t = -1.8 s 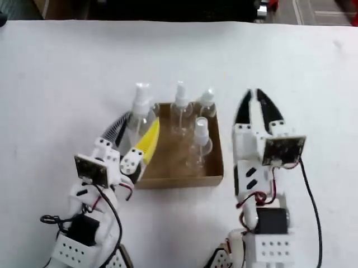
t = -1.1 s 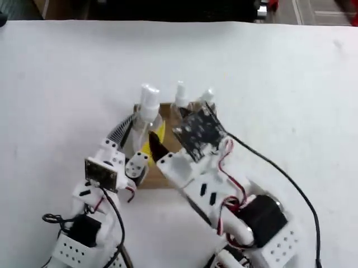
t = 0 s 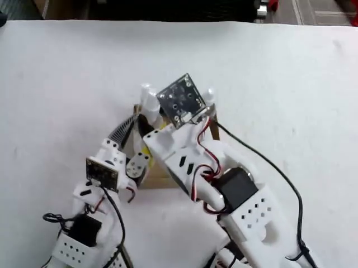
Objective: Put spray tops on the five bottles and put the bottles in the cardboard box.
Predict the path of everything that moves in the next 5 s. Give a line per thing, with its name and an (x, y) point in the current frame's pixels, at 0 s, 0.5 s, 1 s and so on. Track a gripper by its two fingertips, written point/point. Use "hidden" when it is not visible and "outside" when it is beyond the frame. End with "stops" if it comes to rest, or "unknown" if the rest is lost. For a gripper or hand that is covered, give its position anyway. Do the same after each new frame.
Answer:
clear spray bottle: (144, 126) (145, 127) (144, 131) (147, 134) (147, 136) (157, 129) (156, 135) (154, 140) (162, 144) (162, 148) (162, 151)
left gripper: (138, 113)/(166, 121) (138, 113)/(166, 121) (136, 121)/(164, 135) (136, 129)/(162, 156) (139, 133)/(164, 160) (134, 138)/(166, 161) (100, 128)/(123, 139) (65, 117)/(80, 118) (54, 111)/(66, 108) stops
right gripper: (139, 114)/(158, 103) (139, 114)/(157, 106) (139, 116)/(156, 108) (140, 113)/(157, 107) (139, 117)/(154, 110) (153, 107)/(169, 102) (146, 118)/(160, 110) (138, 130)/(150, 117) (143, 135)/(156, 122) (143, 138)/(156, 125) (144, 141)/(157, 129)

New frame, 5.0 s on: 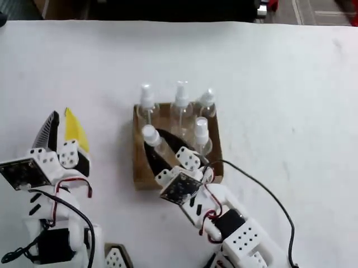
clear spray bottle: (162, 151) (159, 153) (156, 155) (154, 156) stops
left gripper: (55, 111)/(67, 107) (55, 111)/(67, 107) (55, 111)/(67, 107) (55, 111)/(67, 107) (55, 111)/(67, 107) (55, 111)/(67, 107) (55, 111)/(67, 107) (54, 110)/(65, 107) (50, 105)/(54, 105) (53, 117)/(57, 118) (82, 124)/(86, 125)
right gripper: (144, 141)/(157, 129) (141, 145)/(154, 131) (139, 149)/(151, 133) (137, 151)/(150, 133) (137, 150)/(151, 131) (137, 149)/(152, 127) (147, 145)/(173, 116) (207, 135)/(245, 110) (290, 126)/(302, 124) (276, 145)/(284, 145) (255, 124)/(260, 124)

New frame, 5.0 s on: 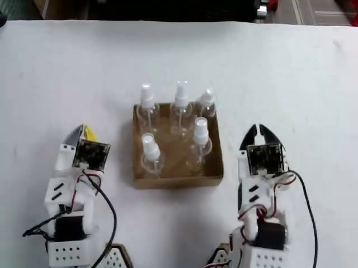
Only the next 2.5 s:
left gripper: (82, 124)/(86, 125) (94, 152)/(98, 153) (99, 172)/(103, 174) (99, 179)/(103, 180) stops
right gripper: (255, 124)/(260, 124) (253, 146)/(258, 146) (239, 170)/(244, 169) (231, 181)/(235, 179) stops

